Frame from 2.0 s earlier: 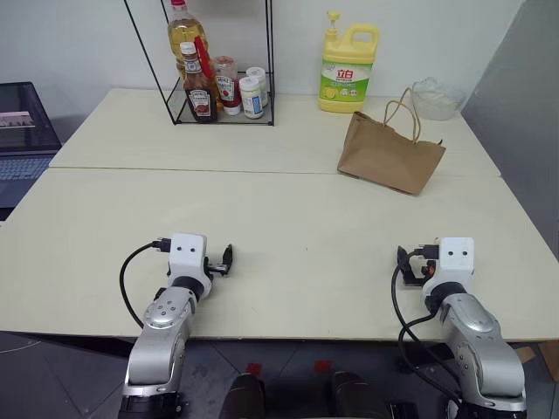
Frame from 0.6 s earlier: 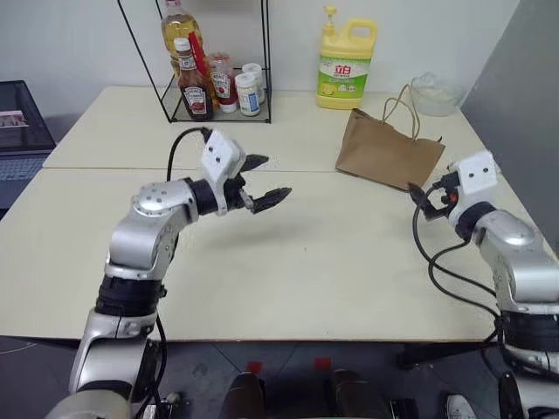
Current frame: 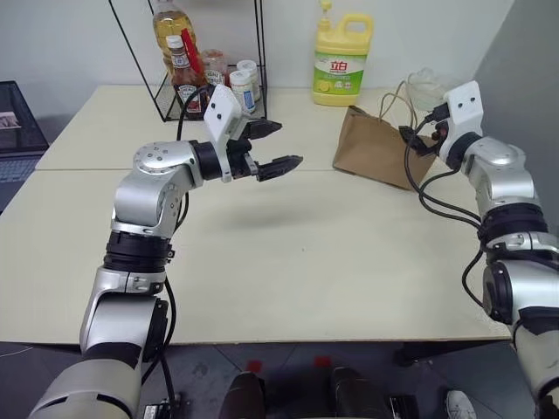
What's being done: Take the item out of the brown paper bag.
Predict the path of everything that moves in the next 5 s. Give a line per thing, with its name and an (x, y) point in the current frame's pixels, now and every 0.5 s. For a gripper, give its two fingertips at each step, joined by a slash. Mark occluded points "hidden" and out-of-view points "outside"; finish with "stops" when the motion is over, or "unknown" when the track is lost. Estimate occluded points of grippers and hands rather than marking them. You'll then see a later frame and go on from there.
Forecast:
brown paper bag: (384, 148) (376, 147) (376, 147) (375, 146) (368, 142) (325, 156) (272, 159) (265, 162) (248, 164) (248, 164) (269, 172)
left gripper: (303, 158)/(282, 126) (284, 164)/(260, 136) (284, 161)/(259, 133) (280, 161)/(255, 134) (268, 162)/(242, 136) (244, 178)/(214, 157) (215, 201)/(181, 184) (209, 205)/(173, 190) (209, 207)/(173, 191) (211, 207)/(176, 191) (218, 202)/(183, 186)
right gripper: (399, 127)/(438, 113) (386, 134)/(423, 117) (383, 120)/(411, 110) (389, 112)/(396, 107) (370, 89)/(376, 86) (323, 91)/(328, 86) (266, 75)/(272, 71) (242, 77)/(247, 72) (232, 86)/(297, 85) (230, 91)/(295, 89) (261, 108)/(314, 97)

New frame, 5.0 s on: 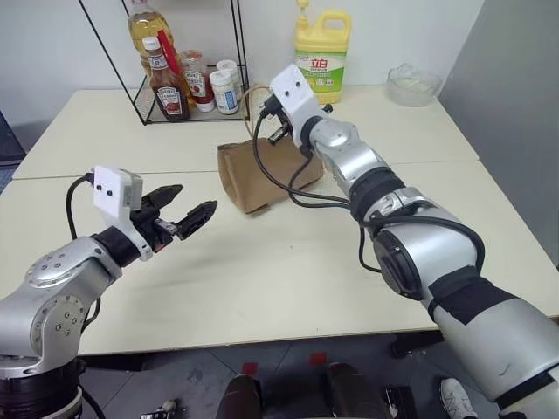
brown paper bag: (269, 172) (269, 174) (272, 175) (279, 175) (286, 175) (290, 175) (294, 175) (298, 175) (298, 187) (299, 209) (303, 223)
left gripper: (218, 202)/(183, 186) (222, 201)/(189, 184) (225, 200)/(192, 183) (225, 199)/(193, 183) (225, 199)/(193, 182) (236, 175)/(204, 158) (249, 145)/(217, 127) (263, 115)/(231, 96) (269, 165)/(251, 136) (274, 217)/(260, 184) (282, 257)/(280, 219)
right gripper: (261, 108)/(314, 97) (267, 109)/(313, 97) (274, 113)/(318, 99) (283, 118)/(325, 103) (293, 123)/(332, 107) (305, 157)/(342, 138) (315, 193)/(347, 171) (326, 230)/(353, 204) (334, 219)/(362, 195) (345, 236)/(371, 210) (362, 243)/(387, 216)

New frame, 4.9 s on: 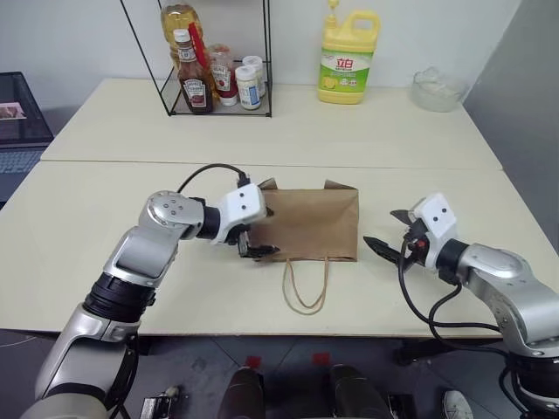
brown paper bag: (303, 223) (303, 223) (303, 223) (302, 220) (302, 213) (302, 212) (306, 209) (310, 204) (313, 202) stops
left gripper: (280, 250)/(274, 213) (291, 285)/(304, 243) (315, 273)/(319, 251) (315, 232)/(315, 224) (315, 213)/(314, 209) (315, 209)/(314, 205) (315, 188)/(314, 184) (315, 163)/(314, 159) (317, 148)/(315, 144) (317, 141)/(315, 137) (315, 137)/(312, 133)
right gripper: (363, 237)/(390, 212) (356, 266)/(379, 234) (364, 308)/(381, 271) (349, 315)/(350, 274) (318, 297)/(315, 259) (307, 282)/(306, 271) (307, 278)/(306, 274) stops

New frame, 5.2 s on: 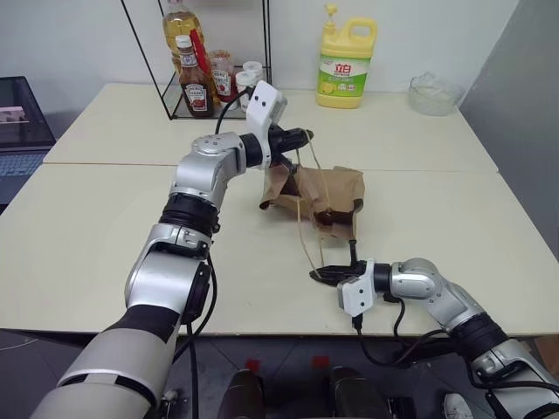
brown paper bag: (314, 199) (309, 193) (303, 188) (305, 192) (304, 193) (306, 191) (308, 189) (310, 191) (309, 192) (311, 185) (313, 179)
orange soda bottle: hidden hidden (301, 199) (302, 200) (300, 199) (301, 198) (301, 197) (303, 199) (307, 200) (335, 189) (363, 177)
left gripper: (314, 135)/(311, 132) (311, 107)/(308, 102) (309, 83)/(306, 78) (314, 95)/(311, 90) (318, 100)/(314, 95) stops
right gripper: (310, 277)/(309, 273) (311, 278)/(310, 275) (315, 282)/(315, 274) (333, 294)/(334, 260) (319, 267)/(330, 225) (309, 242)/(319, 203) (299, 216)/(308, 182) (302, 215)/(310, 185) (306, 214)/(313, 187) (333, 205)/(349, 174) (360, 196)/(384, 161)

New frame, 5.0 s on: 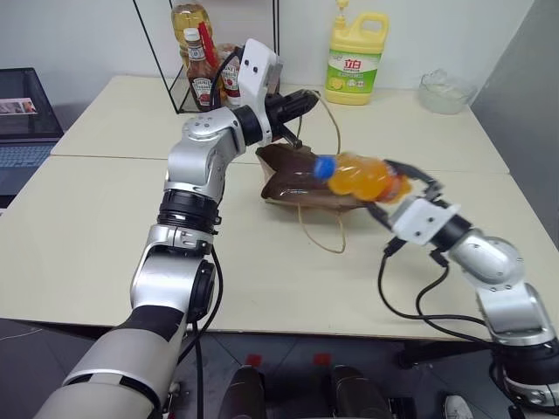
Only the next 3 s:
brown paper bag: (313, 179) (317, 179) (318, 179) (316, 178) (314, 175) (311, 168) (309, 163)
orange soda bottle: (363, 177) (408, 187) (423, 210) (420, 215) (416, 218) (412, 216) (410, 216)
left gripper: (319, 97)/(315, 92) (324, 99)/(320, 93) (326, 100)/(322, 94) (322, 100)/(319, 94) (306, 101)/(296, 93) (279, 109)/(253, 93) (252, 135)/(221, 115)
right gripper: (360, 196)/(384, 161) (406, 207)/(430, 174) (422, 226)/(443, 199) (416, 225)/(439, 192) (407, 209)/(434, 177) (398, 201)/(431, 174) (390, 195)/(428, 173)

